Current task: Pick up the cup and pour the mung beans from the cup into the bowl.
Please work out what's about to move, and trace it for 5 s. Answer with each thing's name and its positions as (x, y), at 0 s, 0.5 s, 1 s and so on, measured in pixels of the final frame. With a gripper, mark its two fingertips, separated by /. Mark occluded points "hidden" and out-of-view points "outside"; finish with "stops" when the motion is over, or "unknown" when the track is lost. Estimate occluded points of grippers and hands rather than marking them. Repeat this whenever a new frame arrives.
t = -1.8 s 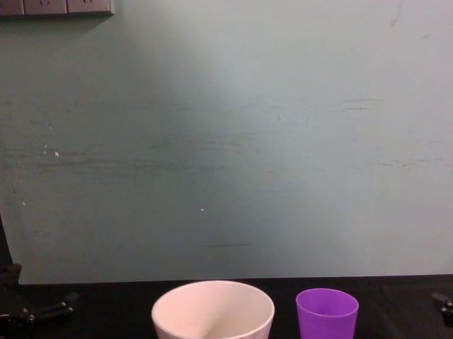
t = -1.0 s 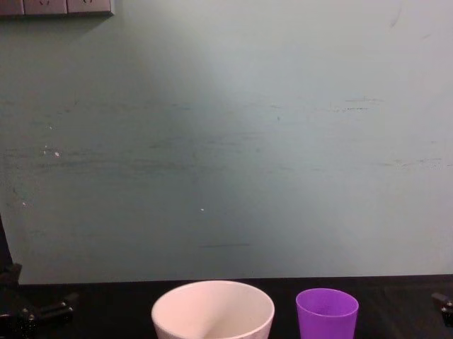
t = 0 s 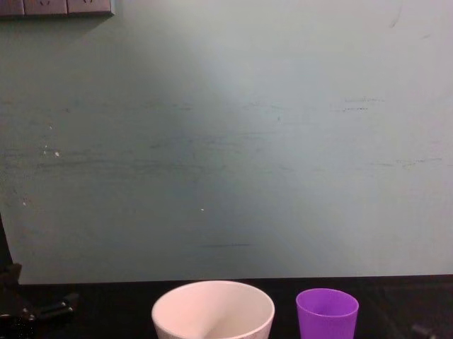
purple plastic cup: (327, 329) (327, 329) (327, 329) (327, 329) (327, 318) (330, 273) (331, 268) stops
robot's right gripper: (417, 330)/outside outside/(390, 314) (307, 330)/(353, 302) (291, 326)/(337, 300) (294, 319)/(329, 300) (298, 253)/(332, 237) stops

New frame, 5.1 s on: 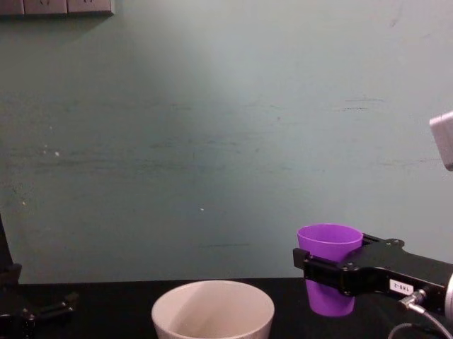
purple plastic cup: (331, 268) (331, 268) (331, 268) (331, 268) (331, 268) (308, 264) (286, 259) (275, 257) (264, 255) (255, 254) (249, 254)
robot's right gripper: (298, 254)/(332, 238) (298, 254)/(332, 238) (298, 254)/(332, 238) (298, 254)/(332, 238) (298, 254)/(332, 238) (286, 255)/(318, 233) (254, 269)/(276, 230) (245, 278)/(256, 231) (241, 280)/(241, 232) (236, 282)/(228, 234) (233, 281)/(219, 234)

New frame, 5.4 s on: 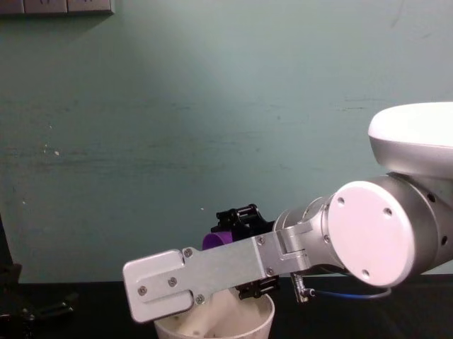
purple plastic cup: (244, 254) (247, 255) (255, 251) (251, 252) (248, 252) (248, 253) (247, 254) (246, 254) (245, 254) (242, 254) (238, 254)
mung beans: (201, 333) hidden (213, 313) (212, 323) (211, 332) (211, 333) (213, 334) (214, 336) (219, 334) (222, 332) hidden
robot's right gripper: (230, 282)/(216, 235) (234, 282)/(219, 236) (243, 279)/(227, 233) (241, 280)/(223, 234) (240, 281)/(222, 235) (240, 281)/(221, 236) (240, 283)/(221, 238) (239, 283)/(220, 238) (240, 284)/(219, 239) (240, 285)/(216, 242) (239, 287)/(209, 248)

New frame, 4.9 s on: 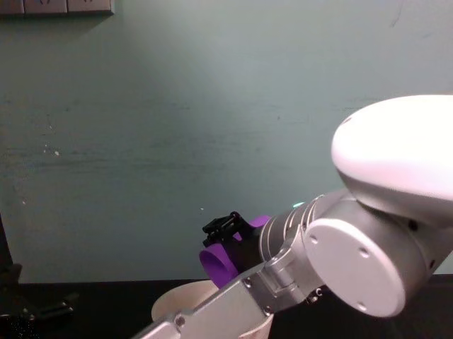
purple plastic cup: (239, 254) (237, 253) (244, 245) (283, 217) (317, 228) (336, 241) (339, 246) (338, 258) (337, 277) (336, 297) (336, 308)
robot's right gripper: (238, 286)/(209, 246) (241, 284)/(207, 249) (238, 279)/(207, 242) (265, 234)/(268, 185) (285, 219)/(316, 184) (306, 234)/(346, 216) (304, 234)/(344, 215) (303, 223)/(341, 206) (315, 245)/(349, 235) (305, 286)/(338, 272) (305, 299)/(338, 283)

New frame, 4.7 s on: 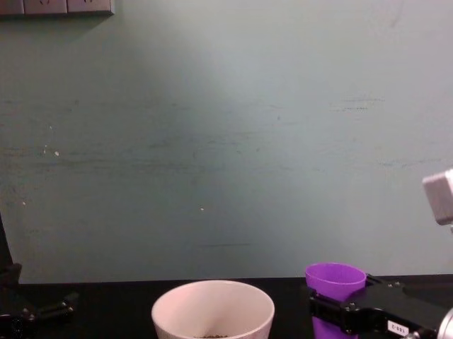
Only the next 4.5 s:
purple plastic cup: (335, 304) (336, 311) (336, 318) stops
robot's right gripper: (305, 292)/(338, 277) (305, 301)/(338, 285) (301, 297)/(344, 278) (300, 257)/(348, 239) (347, 221)/(398, 203) (408, 257)/outside (400, 302)/(451, 279) stops

